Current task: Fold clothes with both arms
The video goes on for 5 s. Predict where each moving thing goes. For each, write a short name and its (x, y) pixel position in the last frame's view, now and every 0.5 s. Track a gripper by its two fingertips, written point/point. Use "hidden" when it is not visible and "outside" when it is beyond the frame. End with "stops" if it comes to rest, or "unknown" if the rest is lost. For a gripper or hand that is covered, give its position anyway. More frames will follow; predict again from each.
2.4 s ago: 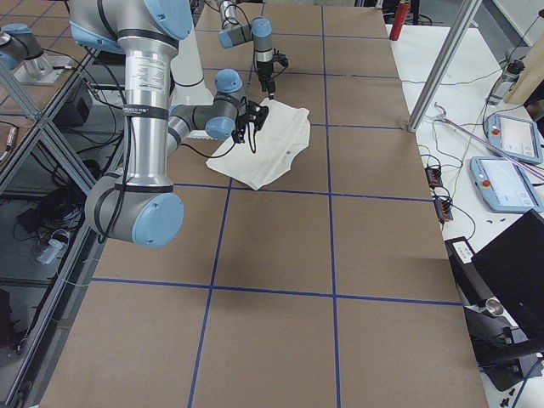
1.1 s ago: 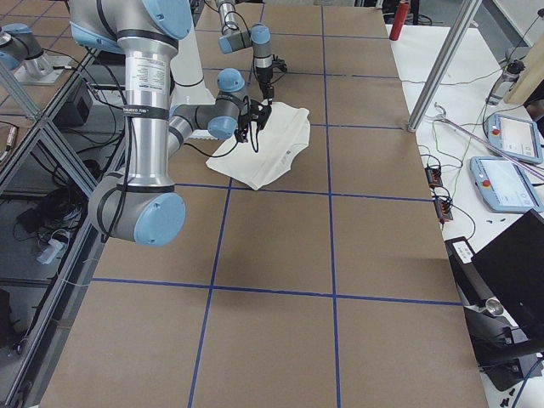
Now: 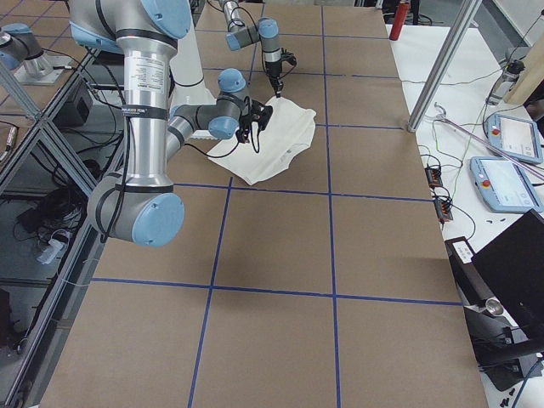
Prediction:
white garment: (266, 140) (282, 132) (297, 125) (304, 122) (307, 122) stops
robot's left gripper: (278, 97)/(278, 98) (304, 95)/(304, 95) (334, 91)/(334, 91) (351, 100)/(351, 100) (358, 88)/(362, 92) (341, 67)/(345, 73) (321, 52)/(322, 59) (315, 53)/(315, 60) stops
robot's right gripper: (257, 123)/(248, 142) (259, 124)/(250, 143) (262, 126)/(253, 145) (263, 127)/(254, 146) (266, 128)/(257, 146) (275, 122)/(268, 138) (272, 115)/(270, 128) (264, 123)/(266, 134) (262, 127)/(266, 137) (264, 128)/(267, 137) (265, 131)/(268, 139)

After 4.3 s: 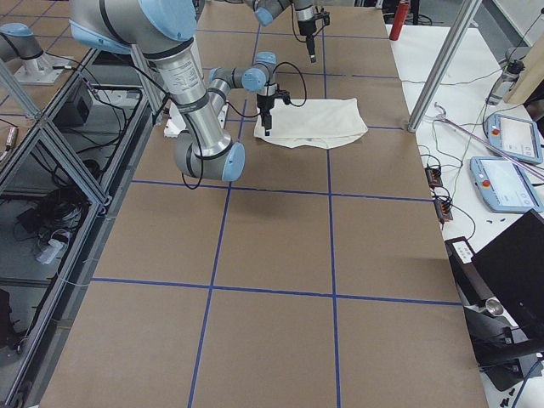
robot's left gripper: (313, 56)/(313, 63) (313, 57)/(313, 64) (313, 57)/(313, 64) (312, 58)/(312, 65) (309, 61)/(309, 68) (307, 63)/(307, 70) stops
robot's right gripper: (263, 127)/(267, 136) (264, 130)/(267, 139) (267, 132)/(270, 141) (270, 135)/(273, 143) (272, 144)/(276, 151) (278, 140)/(282, 148) (286, 127)/(291, 136) (289, 127)/(294, 136) (286, 129)/(291, 138) (286, 132)/(291, 141) (288, 135)/(293, 144)

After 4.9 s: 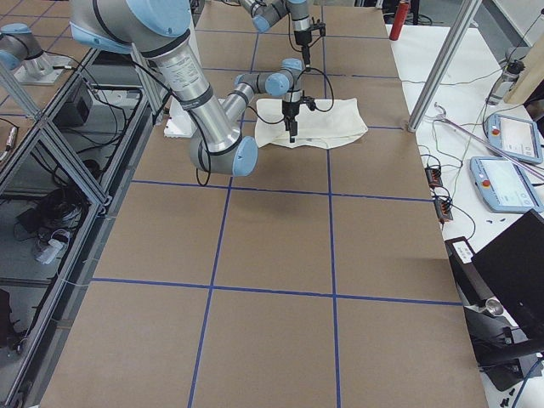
robot's right gripper: (287, 134)/(292, 143) (291, 139)/(295, 148) (295, 139)/(299, 148) (300, 130)/(305, 140) (306, 128)/(310, 138) (309, 123)/(313, 135) (311, 128)/(312, 133) (311, 128)/(312, 133) (311, 130)/(312, 134) (310, 131)/(311, 134) (312, 134)/(312, 134)

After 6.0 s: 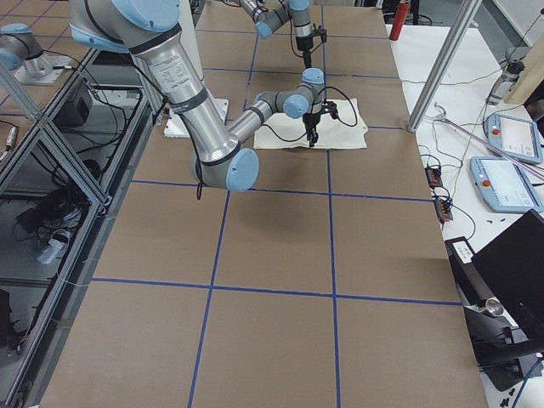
robot's left gripper: (309, 70)/(309, 77) (303, 73)/(305, 79) (277, 90)/(284, 94) (265, 96)/(273, 102) (262, 97)/(270, 104) (258, 99)/(265, 106) (259, 102)/(263, 106) (261, 103)/(261, 103) (258, 98)/(258, 99) stops
robot's right gripper: (309, 141)/(311, 147) (311, 123)/(316, 137) (303, 112)/(305, 128) (297, 111)/(298, 127) (296, 111)/(297, 128) (296, 112)/(297, 129) (296, 112)/(297, 129) (294, 112)/(296, 129) (284, 113)/(282, 129) (268, 124)/(259, 138) (257, 131)/(247, 144)

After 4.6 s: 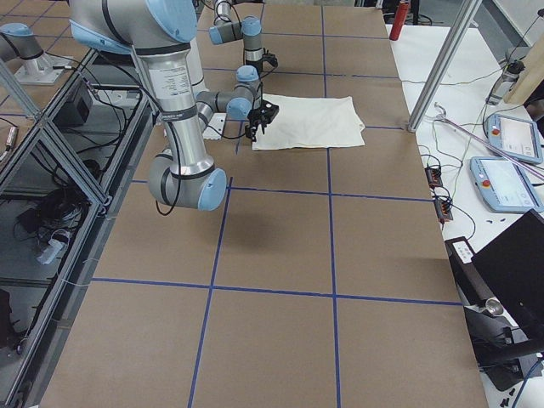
robot's left gripper: (257, 98)/(257, 99) (257, 99)/(257, 99) (257, 99)/(257, 99) (257, 99)/(257, 99) (257, 98)/(257, 99) (257, 98)/(257, 99) (257, 99)/(257, 99) (257, 99)/(257, 99) (257, 99)/(257, 99) (254, 92)/(254, 92) (239, 84)/(239, 85)
robot's right gripper: (265, 127)/(256, 140) (256, 130)/(247, 143) (258, 127)/(248, 140) (262, 129)/(252, 142) (262, 131)/(252, 144) (261, 132)/(251, 145) (260, 133)/(253, 143) (258, 136)/(256, 139) (259, 132)/(258, 132) (252, 122)/(251, 122) (239, 113)/(238, 113)

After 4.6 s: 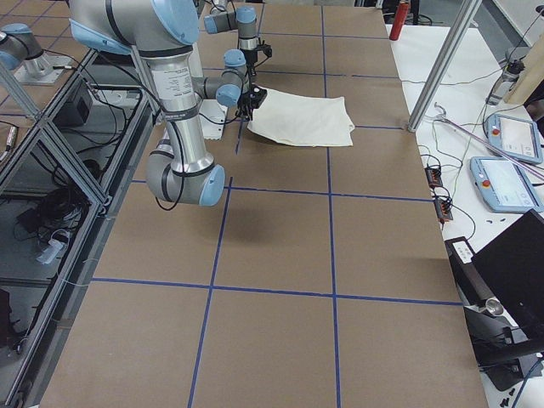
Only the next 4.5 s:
white garment: (300, 119) (301, 120) (302, 120) (304, 121) (308, 122) (313, 123) stops
robot's left gripper: (251, 90)/(252, 90) (238, 85)/(238, 85) (260, 79)/(260, 79) (302, 79)/(302, 80) (319, 91)/(319, 91) (325, 88)/(326, 89) (331, 83)/(335, 86) (318, 91)/(321, 92) (310, 97)/(312, 97) (304, 100)/(305, 98)
robot's right gripper: (249, 119)/(248, 120) (240, 112)/(239, 112) (270, 109)/(269, 109) (308, 111)/(307, 112) (329, 122)/(329, 123) (337, 118)/(331, 126) (350, 112)/(340, 127) (355, 117)/(346, 133) stops

